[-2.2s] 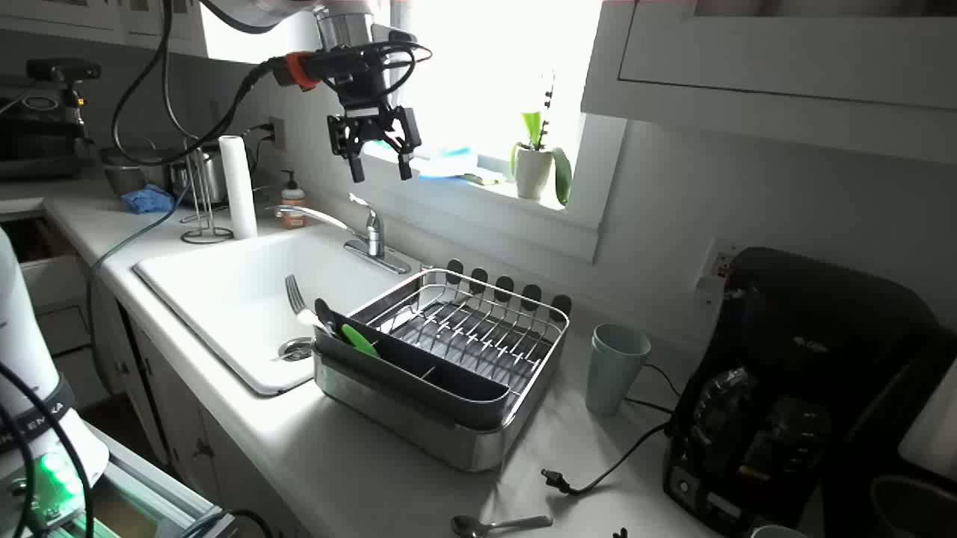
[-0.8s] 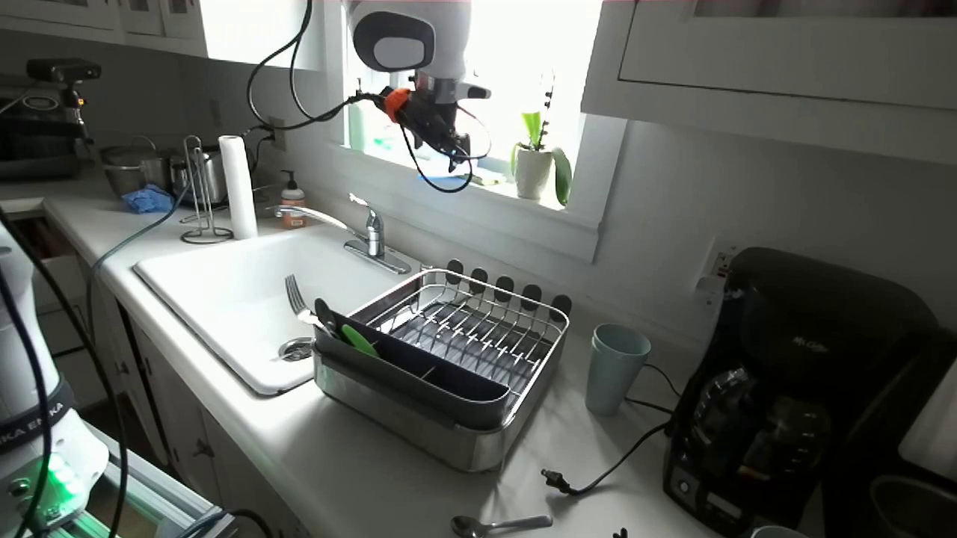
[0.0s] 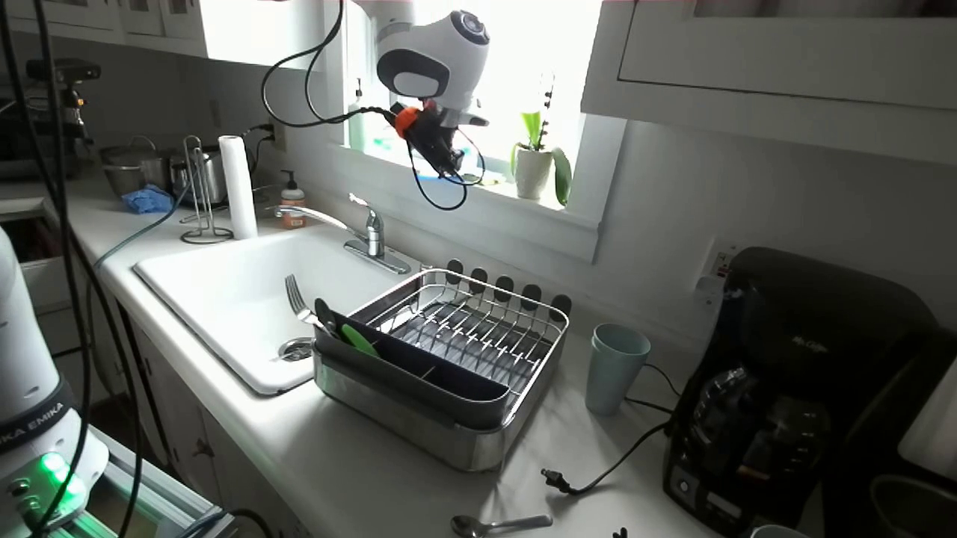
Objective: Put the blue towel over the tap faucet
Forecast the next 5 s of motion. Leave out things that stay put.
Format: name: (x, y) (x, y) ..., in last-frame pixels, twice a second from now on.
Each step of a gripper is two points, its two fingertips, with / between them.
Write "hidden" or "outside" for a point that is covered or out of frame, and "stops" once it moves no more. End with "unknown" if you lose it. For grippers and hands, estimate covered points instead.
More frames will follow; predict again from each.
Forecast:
gripper: (440, 177)/(414, 151) (442, 186)/(419, 159) (449, 181)/(431, 155) (448, 174)/(441, 164) (450, 173)/(443, 161) (454, 183)/(437, 156) (454, 187)/(439, 161) (450, 179)/(444, 168) stops

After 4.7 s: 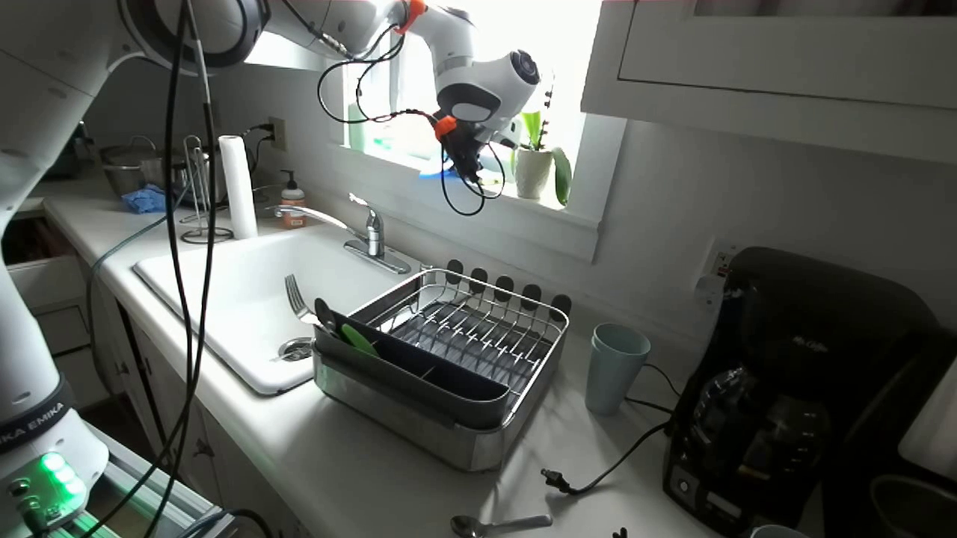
gripper: (451, 171)/(447, 165) (449, 169)/(448, 167) (453, 174)/(445, 160) (452, 170)/(446, 160) (458, 175)/(442, 149) (461, 170)/(441, 140) (461, 172)/(441, 143) (461, 175)/(442, 148) (456, 172)/(448, 160) (464, 178)/(455, 166) (472, 180)/(454, 157)

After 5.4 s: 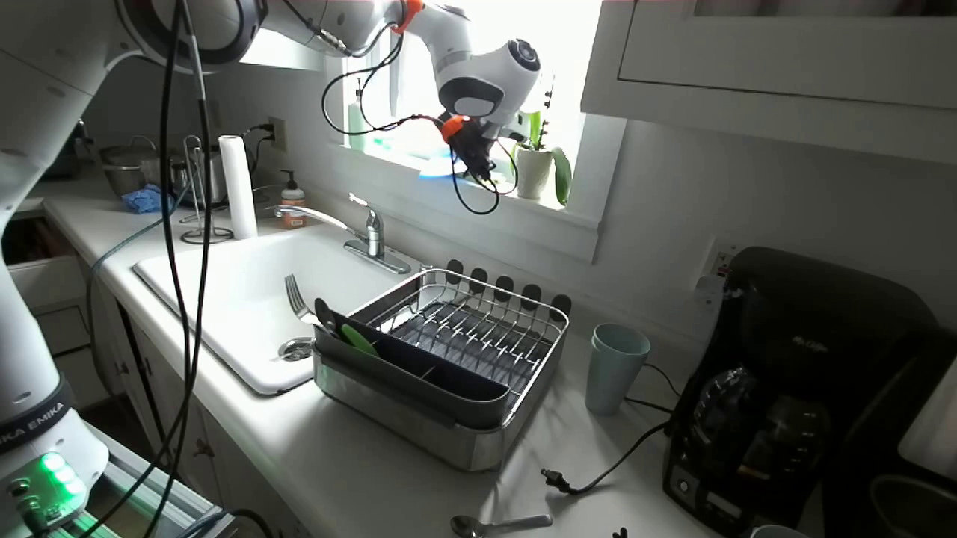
blue towel: (446, 166) (446, 166) (447, 165) (450, 162) (449, 156) (443, 146) (416, 125) (383, 123) (393, 127) (387, 125) (380, 123)
gripper: (466, 177)/(456, 165) (460, 173)/(459, 172) (460, 169)/(460, 168) (459, 151)/(459, 150) (450, 129)/(449, 128) (437, 106)/(437, 105) (408, 68)/(408, 68) (392, 54)/(392, 54) (393, 56)/(392, 56) (393, 56)/(392, 56) (380, 54)/(379, 53)

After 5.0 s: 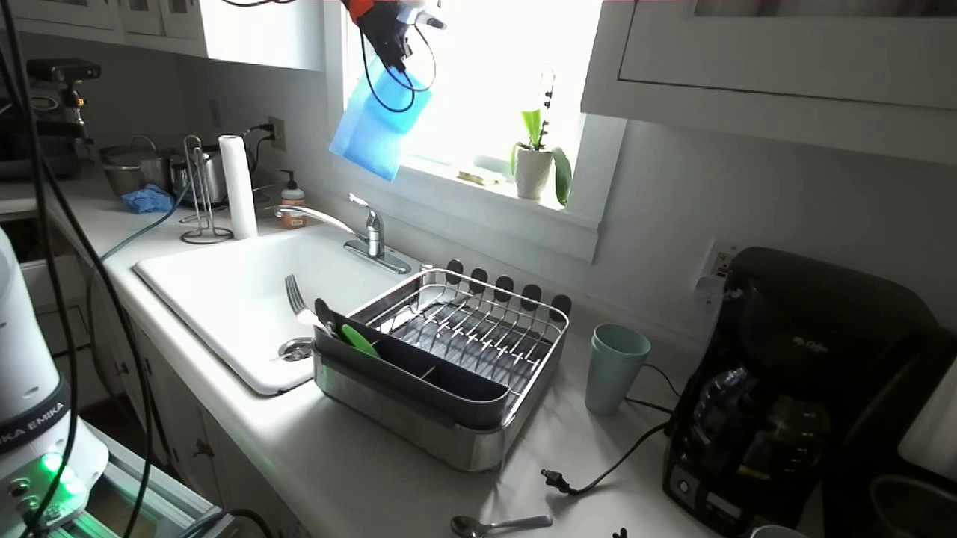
blue towel: (380, 123) (333, 122) (323, 144) (325, 153) (323, 149) (322, 144) (316, 165) (309, 193) (302, 208) (296, 217) (295, 220)
gripper: (380, 54)/(379, 53) (330, 56)/(329, 55) (320, 86)/(320, 86) (318, 112)/(318, 111) (317, 117)/(317, 116) (318, 86)/(318, 86) (322, 99)/(322, 98) (309, 135)/(309, 134) (308, 164)/(308, 163) (296, 174)/(296, 174) (295, 182)/(295, 181)

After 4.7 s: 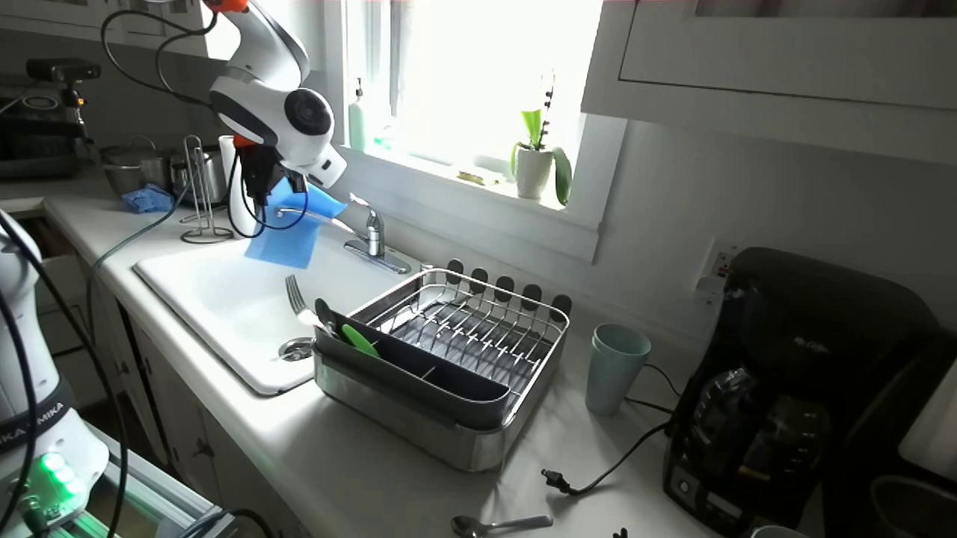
blue towel: (293, 221) (297, 219) (301, 217) (306, 219) (316, 222) (325, 228) (330, 238) (330, 241) stops
gripper: (289, 176)/(289, 176) (302, 192)/(302, 192) (308, 199)/(308, 198) (313, 205)/(313, 204) (326, 213)/(326, 213) (337, 212)/(337, 211) (336, 234)/(336, 233) (337, 238)/(337, 238) (328, 235)/(328, 234) (317, 254)/(318, 253) (317, 257)/(317, 256)

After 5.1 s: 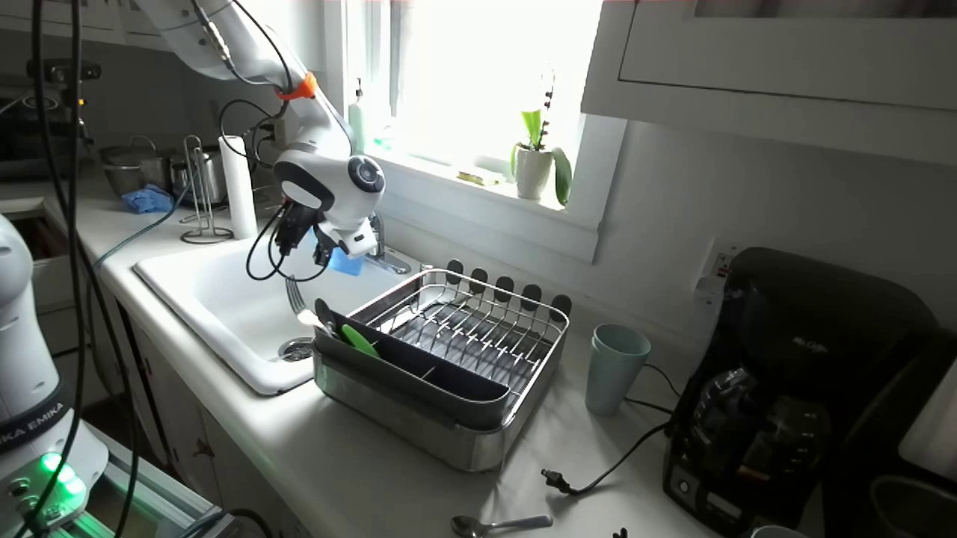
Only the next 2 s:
gripper: (317, 257)/(317, 256) (315, 263)/(318, 252) (316, 270)/(323, 243) (319, 265)/(324, 233) (315, 253)/(317, 219)

